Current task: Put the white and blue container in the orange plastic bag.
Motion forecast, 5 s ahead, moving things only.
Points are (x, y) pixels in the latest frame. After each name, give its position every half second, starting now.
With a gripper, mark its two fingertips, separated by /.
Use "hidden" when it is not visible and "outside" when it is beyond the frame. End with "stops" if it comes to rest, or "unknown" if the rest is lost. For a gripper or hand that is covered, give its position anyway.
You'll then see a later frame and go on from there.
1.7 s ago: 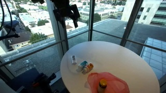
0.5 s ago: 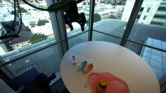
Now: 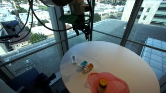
white and blue container: (83, 66) (83, 66) (83, 66) (83, 66) (83, 66) (83, 66) (83, 66) (82, 65) (82, 64) (84, 62) (86, 60)
gripper: (87, 39)/(78, 36) (88, 47)/(80, 43) (89, 48)/(81, 44) (88, 51)/(81, 48) (87, 58)/(80, 53) (87, 62)/(80, 57) (87, 64)/(80, 59) (86, 64)/(79, 60) (84, 64)/(80, 61) (84, 62)/(81, 60) (89, 57)/(85, 55)

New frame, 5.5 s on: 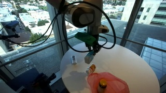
white and blue container: (89, 57) (90, 64) (91, 72) (91, 74) (91, 76) (90, 78) (90, 78) (93, 77) (97, 75) (99, 74) (101, 74)
gripper: (94, 55)/(90, 52) (97, 60)/(93, 56) (98, 71)/(94, 65) (98, 75)/(94, 69) (97, 75)/(94, 69) (96, 77)/(93, 71) (95, 77)/(92, 72) (99, 77)/(95, 71) (103, 75)/(99, 69) (105, 74)/(101, 69) (107, 74)/(104, 69)

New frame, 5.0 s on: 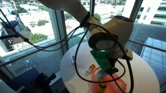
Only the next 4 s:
white and blue container: (101, 74) (100, 76) (99, 77) (99, 79) stops
gripper: (107, 74)/(104, 69) (106, 75)/(103, 70) (104, 77)/(101, 72) (104, 79)/(101, 74) (106, 79)/(100, 70) (107, 71)/(99, 63) (101, 65)/(93, 58) (97, 61)/(89, 55) (88, 51)/(82, 46)

